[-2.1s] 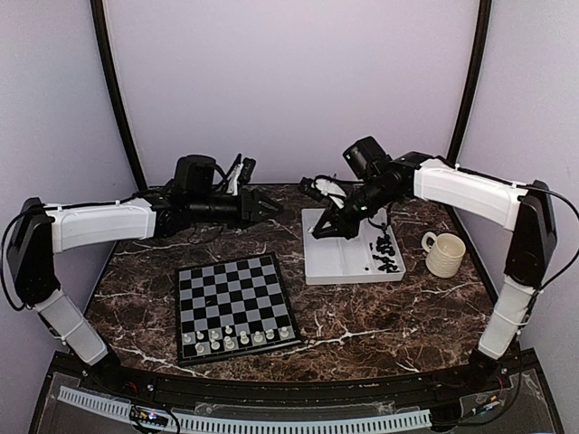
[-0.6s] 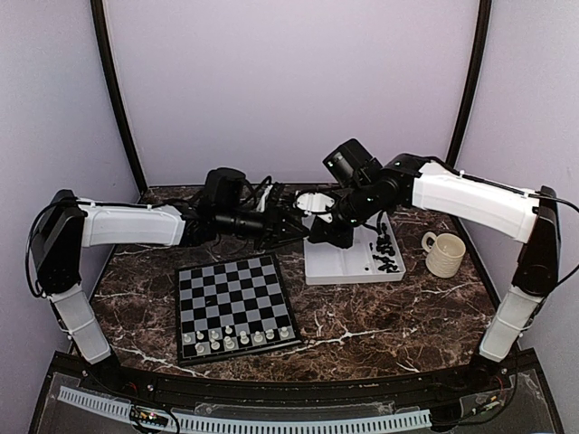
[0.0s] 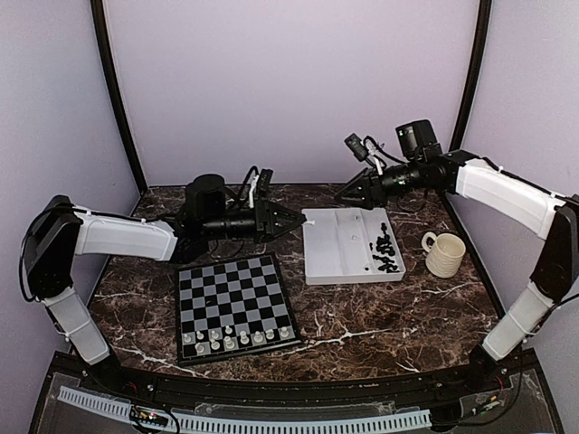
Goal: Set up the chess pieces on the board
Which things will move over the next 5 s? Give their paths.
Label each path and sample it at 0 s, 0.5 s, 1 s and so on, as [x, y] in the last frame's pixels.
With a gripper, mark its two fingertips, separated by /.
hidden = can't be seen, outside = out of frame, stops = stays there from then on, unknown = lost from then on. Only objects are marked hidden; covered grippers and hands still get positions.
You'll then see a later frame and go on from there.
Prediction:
white chess rook: [309, 222] [310, 208] [312, 211] [307, 215] [290, 225] [277, 261] [266, 305] [263, 320] stops
robot's left gripper: [302, 222]/[304, 219] [302, 205]/[303, 203] [306, 212]/[307, 210] [308, 213]/[309, 210] [279, 200]/[289, 198] [191, 201]/[207, 200] [189, 204]/[204, 203] [210, 219]/[222, 220] [250, 291]/[258, 302] [256, 306]/[263, 317] [263, 312]/[268, 319]
robot's right gripper: [335, 200]/[339, 194] [323, 207]/[321, 211] [322, 204]/[319, 207] [317, 214]/[317, 215] [306, 211]/[307, 210] [269, 278]/[269, 274] [266, 311]/[265, 304] [282, 307]/[281, 293] [347, 257]/[351, 246] stops

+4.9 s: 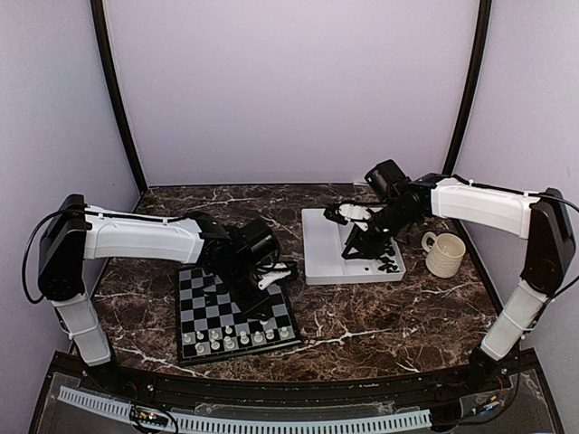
white chess rook: [263, 320] [263, 320] [238, 309] [194, 332] [186, 344] [186, 347] stops
robot's left gripper: [262, 311]/[268, 318] [264, 313]/[266, 316] [243, 302]/[245, 305] [192, 325]/[195, 327] [183, 337]/[186, 338] [184, 341]/[188, 343] [187, 343]/[190, 344] [186, 342]/[190, 345] [185, 342]/[191, 345] [177, 307]/[190, 313] [231, 229]/[249, 237]
robot's right gripper: [345, 256]/[349, 245] [344, 256]/[348, 245] [344, 256]/[348, 245] [341, 256]/[344, 245] [338, 259]/[342, 248] [338, 261]/[341, 249] [337, 262]/[341, 251] [338, 262]/[341, 251] [338, 262]/[342, 250] [343, 252]/[347, 240] [362, 202]/[376, 183]

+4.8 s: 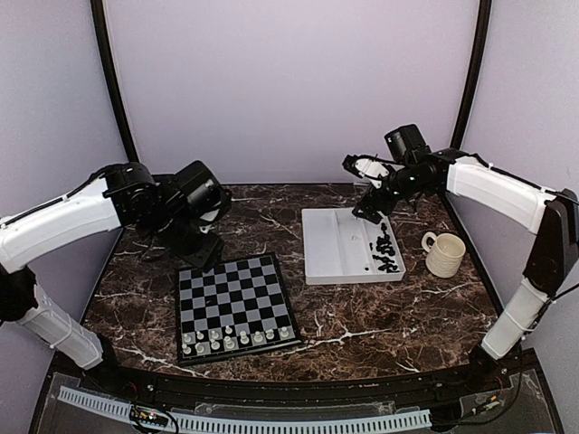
white chess pawn: [355, 238] [355, 238] [355, 238] [355, 238] [354, 239] [347, 232] [343, 207] [343, 190] [341, 180] [338, 178] [337, 177]
robot's left gripper: [199, 252]/[218, 262] [253, 210]/[270, 218] [258, 216]/[274, 224] [259, 219]/[274, 226] [260, 221]/[275, 228] [261, 225]/[276, 232] [284, 205]/[297, 209] [317, 181]/[331, 186] [329, 181]/[342, 187] [335, 174]/[343, 179] [333, 175]/[342, 179]
robot's right gripper: [355, 213]/[373, 187] [358, 226]/[365, 212] [352, 231]/[357, 217] [351, 237]/[355, 223] [354, 243]/[356, 234] [351, 242]/[352, 239] [343, 203]/[345, 203] [343, 185]/[343, 188] [340, 175]/[340, 179] stops

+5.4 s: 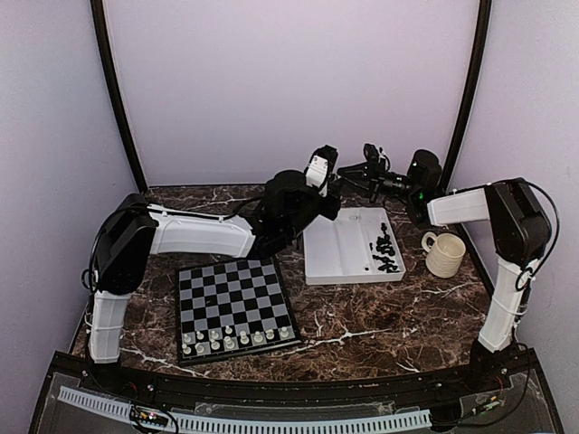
white chess pawn: [337, 176] [338, 179] [296, 175] [260, 260] [242, 313] [241, 324] [241, 328] stops
robot's left gripper: [332, 176]/[342, 180] [335, 183]/[338, 185] [293, 180]/[295, 181] [241, 276]/[244, 277] [238, 318]/[241, 319] [236, 324]/[239, 325] [236, 326]/[239, 328] [237, 328]/[240, 330] [235, 327]/[243, 332] [243, 279]/[259, 289] [275, 227]/[292, 234]
robot's right gripper: [339, 172]/[338, 176] [340, 173]/[339, 183] [383, 173]/[387, 175] [388, 212]/[393, 205] [387, 216]/[392, 207] [387, 217]/[392, 208] [387, 218]/[392, 209] [386, 220]/[390, 211] [385, 222]/[389, 213] [378, 224]/[384, 214] [367, 247]/[372, 237]

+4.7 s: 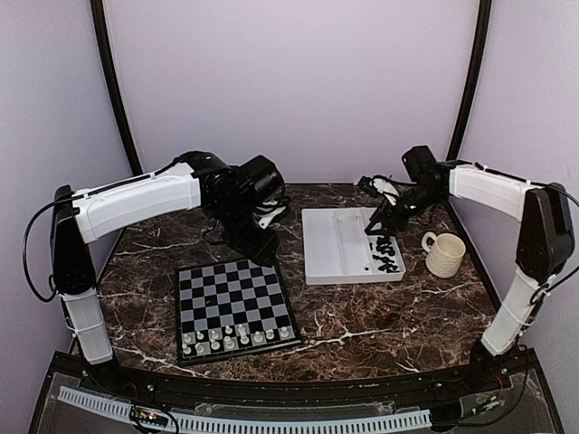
robot's left gripper: [254, 255]/[271, 264] [278, 226]/[294, 233] [281, 224]/[297, 230] [279, 233]/[294, 238] [278, 241]/[293, 246] [280, 242]/[295, 247] [281, 245]/[295, 250] stops
robot's right gripper: [368, 232]/[373, 221] [367, 256]/[370, 244] [369, 267]/[368, 252] [371, 270]/[368, 258] [360, 260]/[360, 254] [358, 251]/[361, 245] [363, 259]/[364, 249] [368, 257]/[367, 245] [373, 255]/[372, 243] [373, 249]/[372, 241] [361, 244]/[361, 236]

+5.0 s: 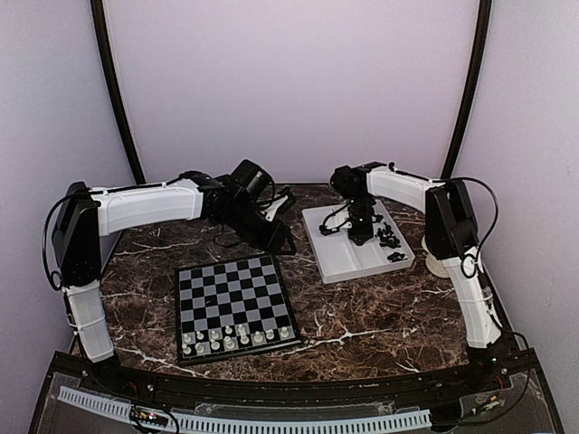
white chess pawn: hidden hidden [354, 236] [354, 192] [335, 158] [326, 159] [322, 161] [323, 160] [312, 161] [285, 212] [257, 283]
robot's left gripper: [280, 249]/[295, 253] [282, 249]/[296, 253] [283, 249]/[298, 252] [288, 215]/[301, 220] [314, 169]/[329, 177] [312, 161]/[327, 169] [316, 159]/[329, 166] [319, 161]/[322, 162] [315, 169]/[318, 171] [274, 209]/[276, 210] [246, 296]/[249, 296]
robot's right gripper: [361, 244]/[361, 236] [361, 244]/[362, 239] [357, 243]/[359, 240] [360, 176]/[361, 177] [338, 151]/[337, 155] [325, 155]/[324, 159] [323, 155]/[321, 159] [322, 155]/[320, 159] [341, 158]/[340, 168] [360, 192]/[370, 185] [349, 217]/[357, 204]

